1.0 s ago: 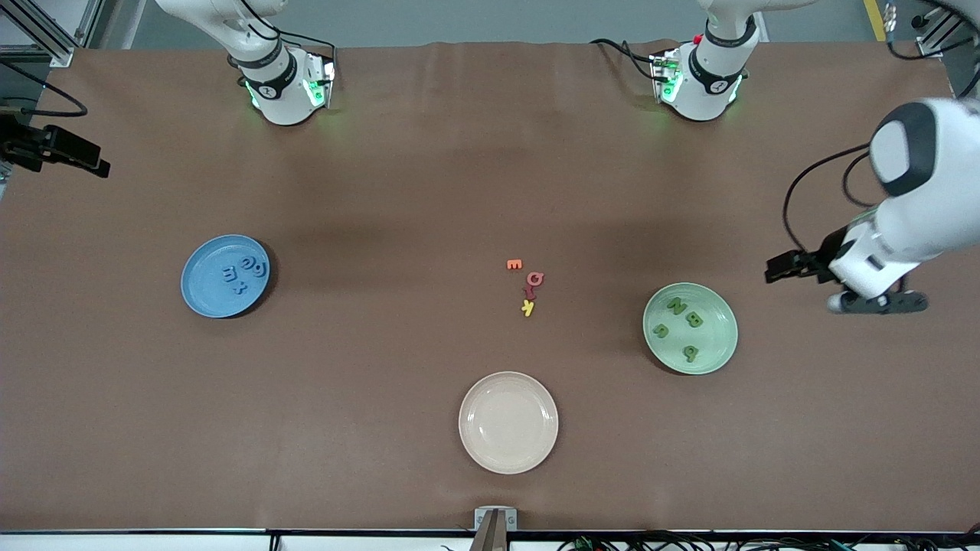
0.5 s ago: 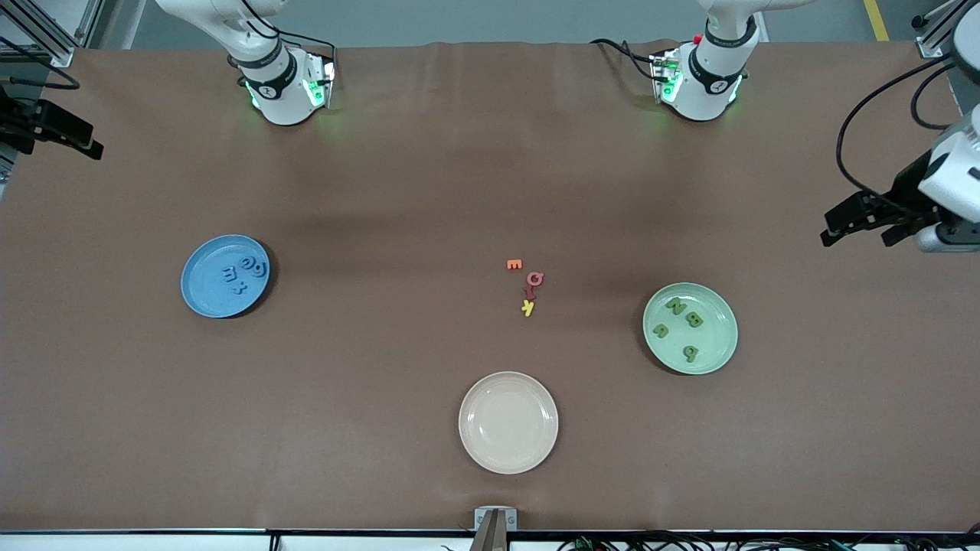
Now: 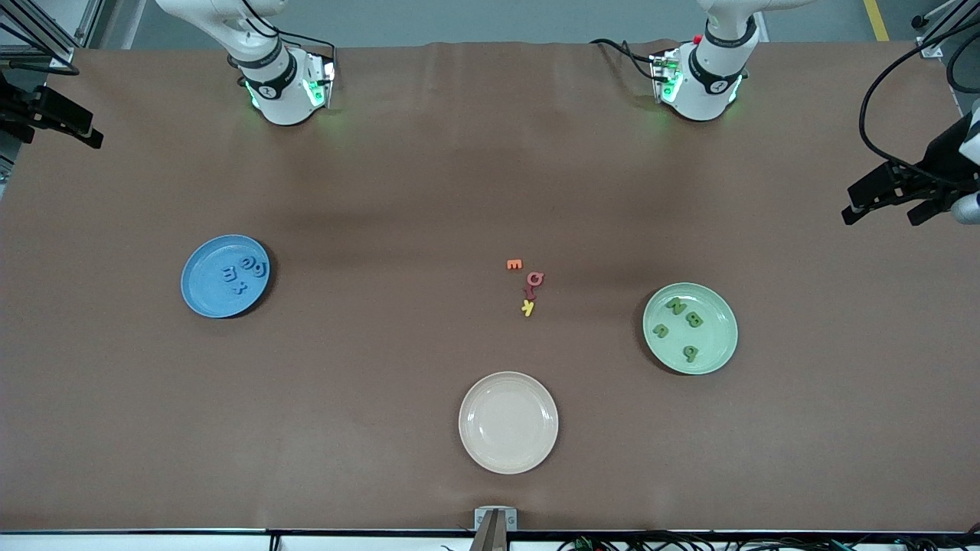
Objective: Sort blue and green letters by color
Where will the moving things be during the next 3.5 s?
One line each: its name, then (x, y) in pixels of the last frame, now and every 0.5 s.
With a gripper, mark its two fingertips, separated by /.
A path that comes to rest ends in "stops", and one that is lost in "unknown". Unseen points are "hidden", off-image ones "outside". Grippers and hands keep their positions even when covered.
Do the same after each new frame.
robot's left gripper: (845, 225)/(907, 223) (883, 211)/(953, 208) (880, 226)/(952, 224) (892, 238)/(964, 234) stops
robot's right gripper: (37, 138)/(100, 143) (41, 145)/(104, 150) (41, 156)/(105, 160) stops

